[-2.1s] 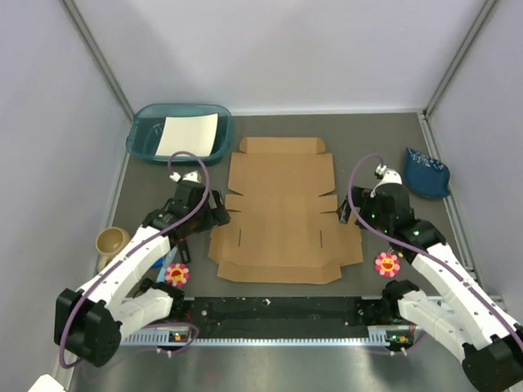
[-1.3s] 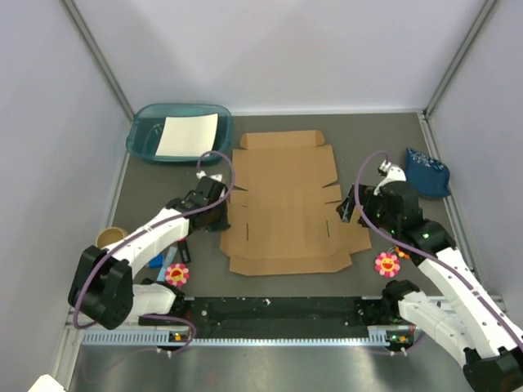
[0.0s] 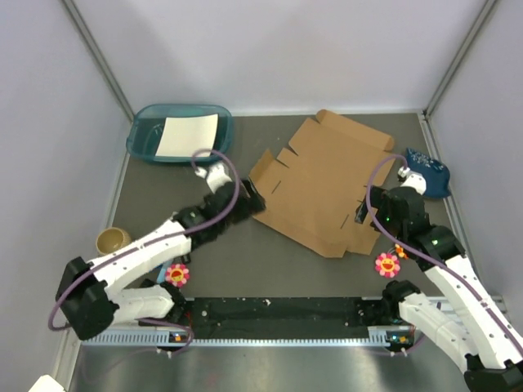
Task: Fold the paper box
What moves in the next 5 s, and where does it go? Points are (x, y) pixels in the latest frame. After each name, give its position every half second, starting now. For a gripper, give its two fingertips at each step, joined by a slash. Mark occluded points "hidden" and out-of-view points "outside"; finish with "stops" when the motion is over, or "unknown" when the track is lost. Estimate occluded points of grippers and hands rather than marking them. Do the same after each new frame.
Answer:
brown cardboard box blank: (324, 185) (323, 185) (324, 184) (324, 185) (315, 149) (309, 143) (310, 189) (311, 209) (311, 209) (311, 209) (316, 211)
robot's left gripper: (237, 209)/(261, 198) (269, 242)/(288, 226) (280, 229)/(286, 221) (271, 208)/(271, 208) (255, 106)/(255, 106) (270, 150)/(270, 150) (269, 136)/(273, 137) (220, 147)/(242, 135) (233, 239)/(249, 220) (241, 251)/(255, 229) (238, 242)/(250, 231)
robot's right gripper: (359, 209)/(388, 218) (357, 210)/(385, 218) (357, 209)/(386, 217) (359, 206)/(388, 213) (390, 175)/(420, 180) (460, 185)/(484, 186) (417, 189)/(446, 194) (390, 195)/(420, 202) (368, 198)/(397, 205) (364, 203)/(391, 209) (367, 208)/(394, 215)

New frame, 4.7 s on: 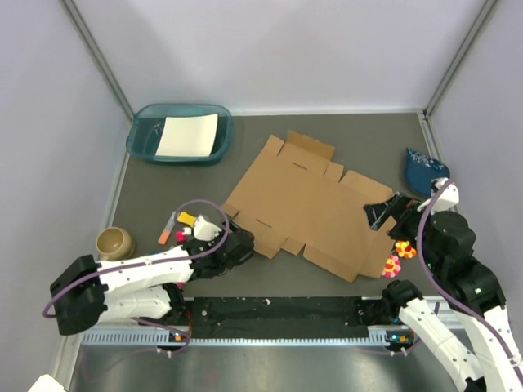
brown cardboard box blank: (311, 209) (319, 213) (308, 197) (295, 196) (300, 226) (297, 231) (297, 231) (297, 231) (297, 231) (299, 233) (301, 239)
orange flower toy: (405, 247) (407, 252) (409, 256) stops
robot's left gripper: (237, 250)/(250, 233) (244, 231)/(247, 229) (241, 148)/(242, 148) (245, 149)/(246, 149) (245, 156)/(247, 155) (235, 157)/(248, 156) (253, 159)/(266, 157) (257, 137)/(270, 136) (255, 153)/(267, 152) (265, 153)/(267, 152) (262, 166)/(262, 166)
robot's right gripper: (366, 204)/(393, 211) (369, 208)/(396, 215) (401, 190)/(430, 198) (397, 193)/(427, 200) (380, 204)/(410, 211) (362, 198)/(391, 203) (342, 189)/(370, 191) (339, 190)/(367, 192) stops

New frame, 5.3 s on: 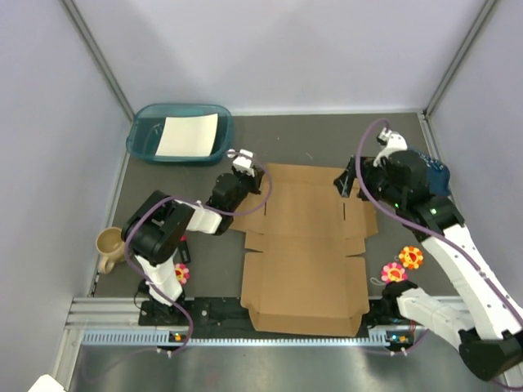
brown cardboard box blank: (304, 246) (303, 261) (291, 281) (288, 285) (283, 279) (278, 273) (280, 272) (287, 286) (286, 289) (283, 283) (283, 283)
robot's left gripper: (264, 169)/(264, 169) (264, 184)/(264, 184) (267, 193)/(267, 193) (266, 199)/(266, 199) (268, 202)/(268, 202) (261, 189)/(269, 195) (239, 179)/(265, 186) (242, 202)/(266, 205) (224, 226)/(245, 223) (232, 240)/(247, 239) (241, 246)/(251, 246)
robot's right gripper: (336, 181)/(362, 181) (311, 179)/(333, 169) (293, 189)/(307, 173) (287, 206)/(298, 192) (284, 208)/(287, 205) (294, 196)/(294, 196) (298, 197)/(298, 197) (308, 209)/(308, 209) (309, 213)/(309, 213) (304, 205)/(304, 205) (304, 206)/(304, 206)

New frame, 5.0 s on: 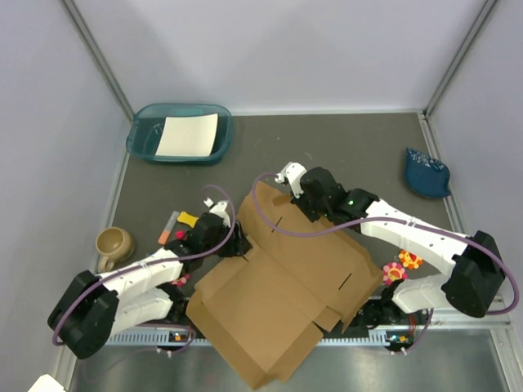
brown cardboard box blank: (283, 283) (290, 283) (296, 282) (291, 277) (290, 276) (290, 276) (295, 276) (302, 274) (308, 269) (309, 265) (314, 259)
robot's left gripper: (239, 246)/(251, 246) (256, 247)/(256, 247) (265, 247)/(269, 249) (244, 211)/(268, 220) (231, 201)/(254, 203) (241, 185)/(260, 192) (265, 195)/(265, 195) (276, 201)/(276, 201) (277, 202)/(277, 202) (287, 212)/(287, 212) (289, 213)/(290, 213)
robot's right gripper: (304, 206)/(304, 206) (305, 204)/(305, 204) (308, 201)/(308, 201) (311, 199)/(311, 199) (308, 200)/(308, 200) (308, 200)/(308, 200) (310, 200)/(310, 200) (314, 185)/(314, 185) (318, 186)/(318, 186) (321, 194)/(321, 194) (316, 190)/(316, 190)

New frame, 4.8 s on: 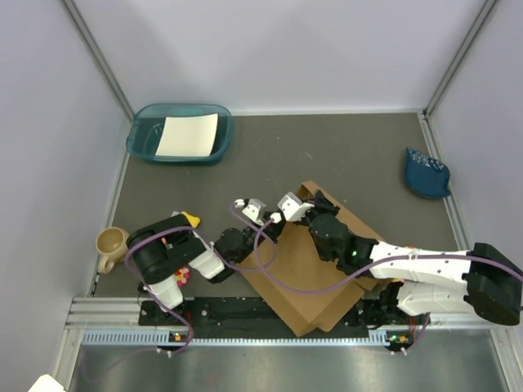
robot's left gripper: (290, 213)/(290, 213) (283, 217)/(285, 218) (273, 216)/(277, 218) (256, 204)/(266, 207) (276, 201)/(286, 205) (277, 203)/(286, 207) (282, 207)/(293, 214) (284, 202)/(301, 216) (293, 198)/(307, 211) (300, 199)/(304, 203) (305, 197)/(305, 197)
robot's right gripper: (318, 190)/(318, 190) (317, 191)/(317, 191) (317, 193)/(317, 193) (316, 194)/(316, 194) (315, 194)/(315, 194) (309, 203)/(314, 198) (309, 203)/(313, 199) stops

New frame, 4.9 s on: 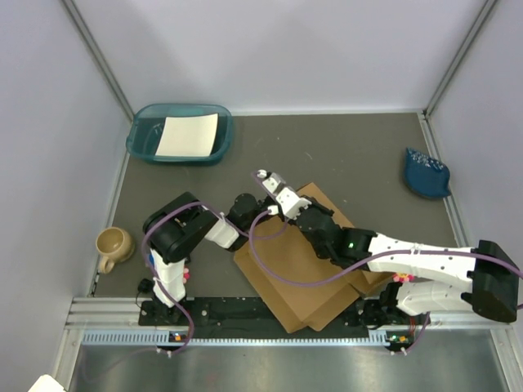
brown cardboard box blank: (306, 258) (303, 259) (300, 261) (300, 261) (300, 261) (300, 261) (302, 261) (305, 259) (304, 254) (302, 243) (295, 228)
pink flower toy: (402, 271) (402, 271) (402, 271) (402, 271) (402, 271) (402, 271) (402, 271) (402, 271) (397, 269) (392, 264) (391, 262)
robot's left gripper: (305, 197)/(306, 198) (301, 198)/(301, 198) (289, 190)/(297, 198) (301, 192)/(303, 194) (296, 189)/(303, 195) (292, 196)/(301, 203) (297, 200)/(302, 203) (298, 200)/(298, 200) (289, 195)/(289, 195) (274, 195)/(274, 195) (248, 193)/(248, 193)
robot's right gripper: (308, 202)/(311, 199) (303, 202)/(306, 199) (300, 202)/(300, 201) (301, 201)/(301, 200) (300, 201)/(301, 200) (298, 202)/(299, 201) (298, 202)/(299, 201) (295, 207)/(302, 199) (290, 202)/(316, 180) (323, 180)/(357, 172) (346, 175)/(378, 179)

